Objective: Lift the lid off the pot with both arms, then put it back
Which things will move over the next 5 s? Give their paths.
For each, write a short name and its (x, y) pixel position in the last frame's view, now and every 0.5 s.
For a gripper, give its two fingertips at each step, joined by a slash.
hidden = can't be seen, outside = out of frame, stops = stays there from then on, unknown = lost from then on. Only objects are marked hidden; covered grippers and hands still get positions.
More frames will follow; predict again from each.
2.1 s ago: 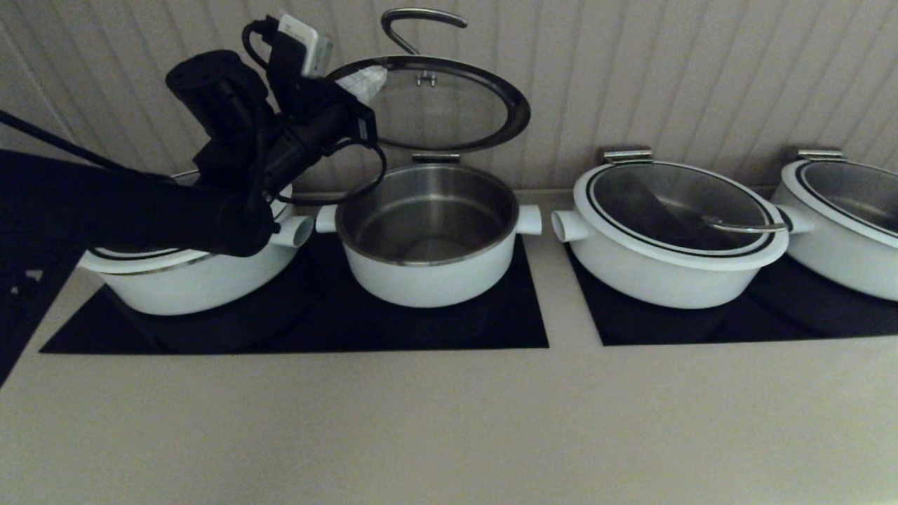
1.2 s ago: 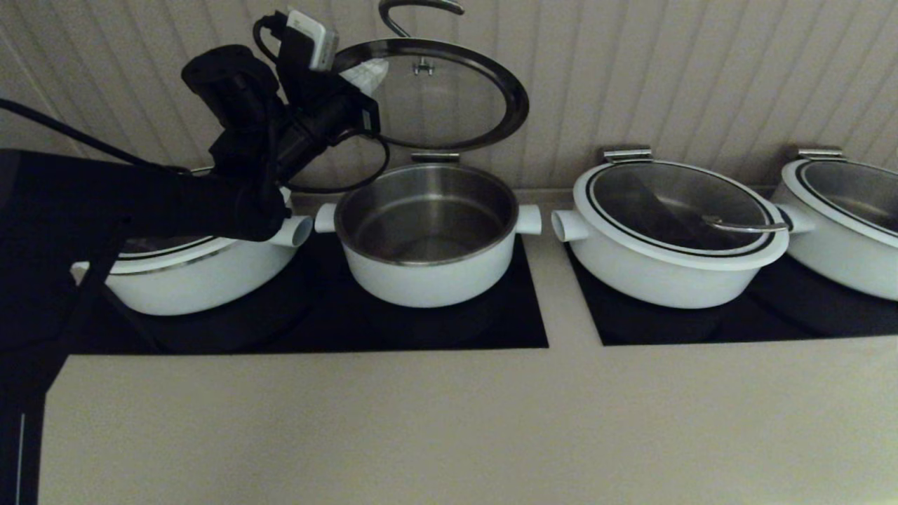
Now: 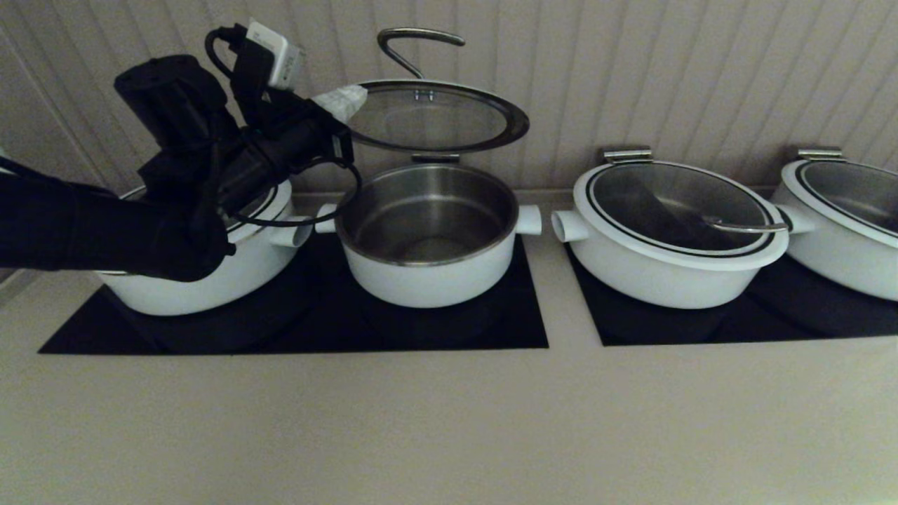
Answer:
glass pot lid with white rim and metal handle: (422, 112) (422, 112) (422, 112) (422, 112) (422, 112) (422, 113) (422, 118) (422, 123) (422, 129) (422, 138) (422, 148)
robot's left gripper: (362, 84)/(364, 85) (346, 80)/(348, 81) (311, 31)/(313, 32) (325, 12)/(327, 14) (330, 42)/(332, 44) (335, 55)/(337, 56) (341, 67)/(343, 69) (342, 83)/(344, 84) (344, 98)/(346, 100) (357, 110)/(359, 111) (356, 130)/(358, 131)

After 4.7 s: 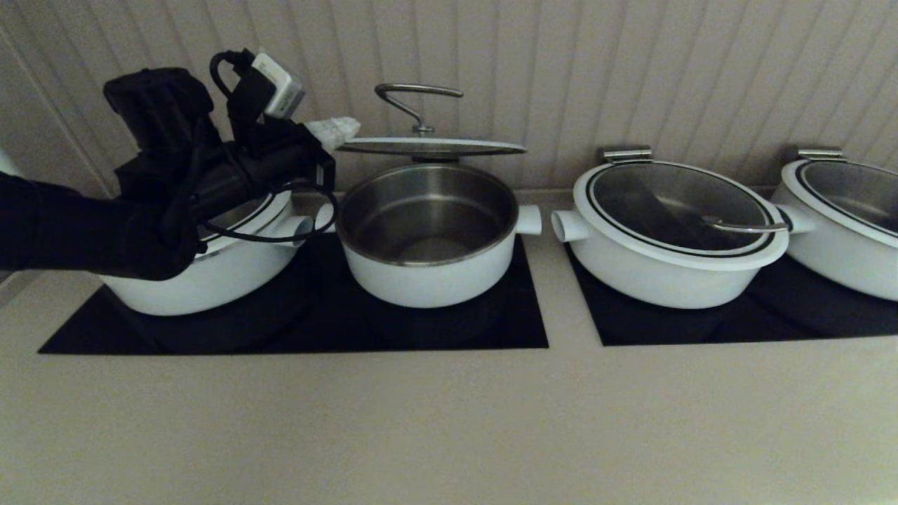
glass pot lid with white rim and metal handle: (422, 142) (422, 150) (423, 159) (423, 166) (424, 174) (424, 181) (425, 187) (426, 193) (427, 198) (428, 203) (428, 208)
robot's left gripper: (358, 117)/(359, 119) (356, 136)/(358, 138) (355, 153)/(357, 154) (365, 164)/(367, 166) (366, 181)/(368, 183) (366, 192)/(368, 193) (369, 202)/(371, 203) (378, 209)/(379, 210) (380, 217)/(382, 218) (384, 226)/(385, 227) (387, 236)/(388, 237)

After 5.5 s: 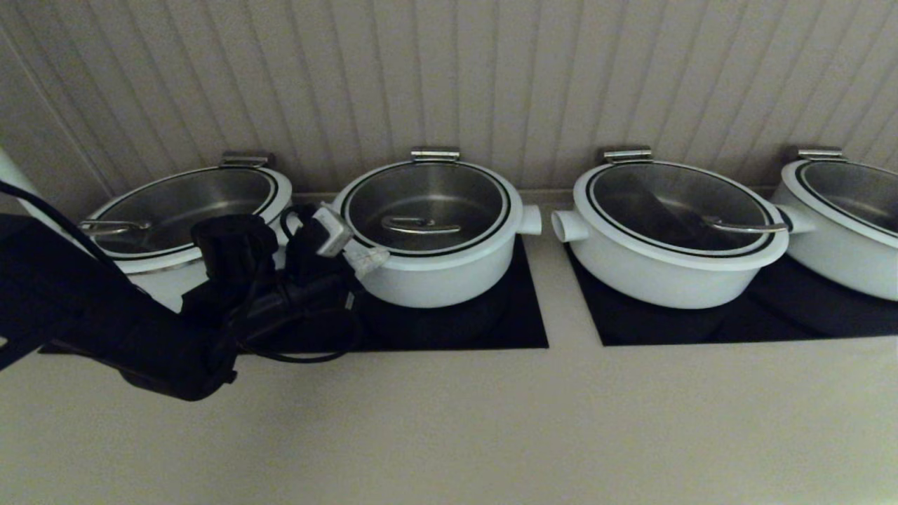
robot's left gripper: (388, 252)/(390, 253) (389, 259)/(390, 260) (388, 262)/(390, 263) (386, 266)/(388, 267) (384, 265)/(385, 266) (380, 259)/(381, 260) (362, 270)/(364, 272) (256, 318)/(258, 319) (166, 405)/(169, 405) outside outside

